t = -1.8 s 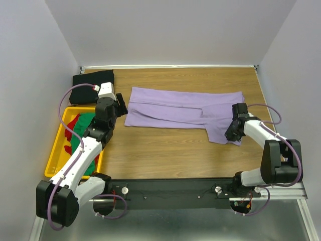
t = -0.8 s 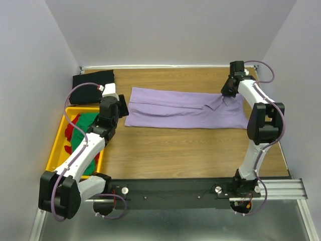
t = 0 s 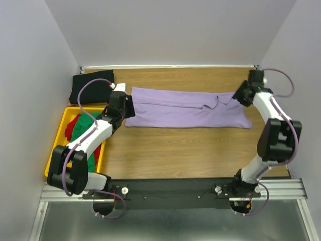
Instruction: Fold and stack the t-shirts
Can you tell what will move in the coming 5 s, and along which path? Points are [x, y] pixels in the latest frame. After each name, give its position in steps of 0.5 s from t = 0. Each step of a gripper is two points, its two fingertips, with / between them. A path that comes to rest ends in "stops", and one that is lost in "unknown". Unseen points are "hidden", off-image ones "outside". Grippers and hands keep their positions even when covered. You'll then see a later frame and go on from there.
robot's left gripper: [125, 110]/[133, 109] [140, 116]/[142, 116] [126, 123]/[135, 120] [118, 110]/[130, 108] [117, 113]/[129, 111] stops
robot's right gripper: [234, 99]/[240, 103] [243, 120]/[245, 124] [246, 116]/[248, 120] [218, 107]/[220, 111] [212, 104]/[213, 108] [211, 105]/[211, 105] [211, 108]/[213, 111] [229, 100]/[230, 103] [226, 103]/[227, 106] [227, 104]/[227, 104] [234, 98]/[234, 98]

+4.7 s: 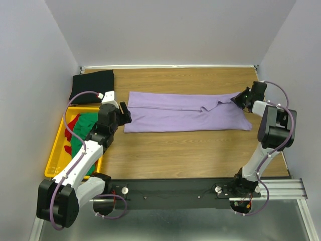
lavender t-shirt: [187, 112] [187, 112] [187, 112] [187, 112] [182, 115] [191, 122] stops
robot's left gripper: [118, 114]/[129, 112] [118, 114]/[130, 113] [129, 98]/[139, 98] [140, 102]/[148, 102] [140, 125]/[148, 125] [164, 158]/[172, 160] [167, 141]/[176, 142] [148, 142]/[158, 141] [145, 147]/[155, 147] [147, 154]/[158, 155] [150, 153]/[160, 155]
robot's right gripper: [231, 99]/[231, 99] [233, 99]/[234, 101] [234, 99]/[236, 102] [227, 115]/[229, 119] [224, 98]/[226, 101] [209, 83]/[210, 85] [208, 83]/[211, 86] [167, 138]/[171, 139] [166, 150]/[171, 151] [189, 149]/[196, 150] [202, 170]/[208, 172]

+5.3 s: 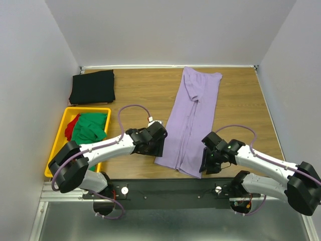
lavender t-shirt: [192, 123] [192, 123] [192, 123] [192, 123] [192, 123] [191, 125] [189, 123] [190, 115] [190, 110] stops
robot's left gripper: [151, 153]/[161, 155] [151, 154]/[161, 156] [150, 155]/[160, 157] [154, 157]/[160, 159] [155, 160]/[159, 161] [159, 164]/[159, 164] [167, 162]/[167, 162] [172, 121]/[172, 121] [169, 106]/[169, 106] [168, 107]/[168, 107] [166, 106]/[171, 106]
robot's right gripper: [200, 171]/[206, 173] [198, 172]/[202, 173] [199, 173]/[199, 173] [199, 173]/[199, 173] [199, 173]/[199, 173] [199, 174]/[199, 174] [202, 159]/[202, 159] [212, 124]/[212, 124] [215, 114]/[215, 114] [214, 111]/[214, 111] [211, 112]/[216, 112]

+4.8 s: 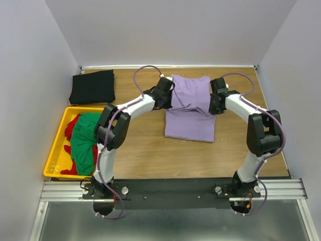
robot's left gripper: [169, 106]/[169, 106] [168, 108]/[173, 109] [179, 132]/[179, 132] [176, 136]/[176, 136] [172, 133]/[174, 133] [169, 144]/[169, 144] [167, 139]/[167, 138] [171, 141]/[171, 141] [167, 129]/[167, 129] [167, 108]/[167, 108] [161, 107]/[163, 106]
robot's right gripper: [213, 113]/[213, 113] [212, 105]/[215, 106] [199, 115]/[200, 116] [202, 98]/[203, 98] [193, 113]/[194, 113] [201, 143]/[202, 144] [201, 134]/[202, 136] [182, 140]/[184, 142] [187, 122]/[189, 124] [196, 108]/[197, 110] [202, 105]/[204, 108]

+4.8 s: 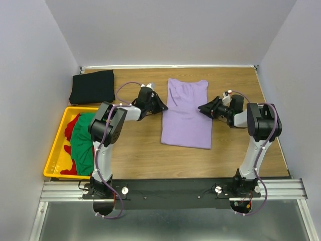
lavender t-shirt: [187, 113] [187, 113] [187, 113] [187, 113] [187, 113] [187, 113] [187, 113] [187, 113] [172, 136] [163, 139] [160, 130]
robot's left gripper: [166, 108]/[166, 107] [157, 103]/[163, 102] [155, 133]/[165, 134] [156, 137]/[166, 138] [156, 137]/[166, 138] [158, 138]/[167, 139] [163, 139]/[167, 140] [164, 140]/[168, 141] [162, 164]/[162, 164] [153, 167]/[153, 167] [138, 126]/[138, 126]
robot's right gripper: [198, 108]/[200, 111] [212, 109]/[216, 112] [204, 144]/[211, 146] [206, 148]/[211, 149] [206, 147]/[211, 148] [208, 146]/[208, 146] [207, 146]/[207, 146] [207, 146]/[207, 146] [201, 160]/[201, 160] [190, 160]/[190, 160] [179, 113]/[179, 113]

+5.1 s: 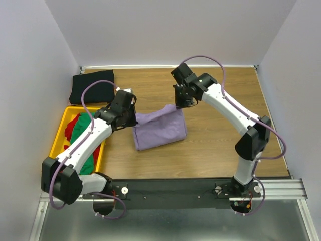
lavender t-shirt: [160, 128] [159, 127] [159, 125] [159, 125] [159, 124] [162, 122] stops
robot's left gripper: [136, 122]/[136, 122] [133, 118]/[133, 118] [128, 116]/[137, 114] [140, 117]/[140, 117] [138, 109]/[138, 109] [138, 101]/[141, 99] [152, 139]/[152, 139] [140, 125]/[144, 123] [119, 116]/[131, 113] [111, 113]/[125, 111] [103, 116]/[116, 111]
robot's right gripper: [178, 108]/[178, 108] [174, 107]/[174, 107] [181, 110]/[186, 110] [164, 105]/[167, 105] [166, 104]/[168, 105] [173, 102]/[175, 104] [175, 131]/[177, 134] [171, 126]/[173, 128] [152, 133]/[155, 136] [149, 127]/[154, 129] [141, 138]/[147, 135]

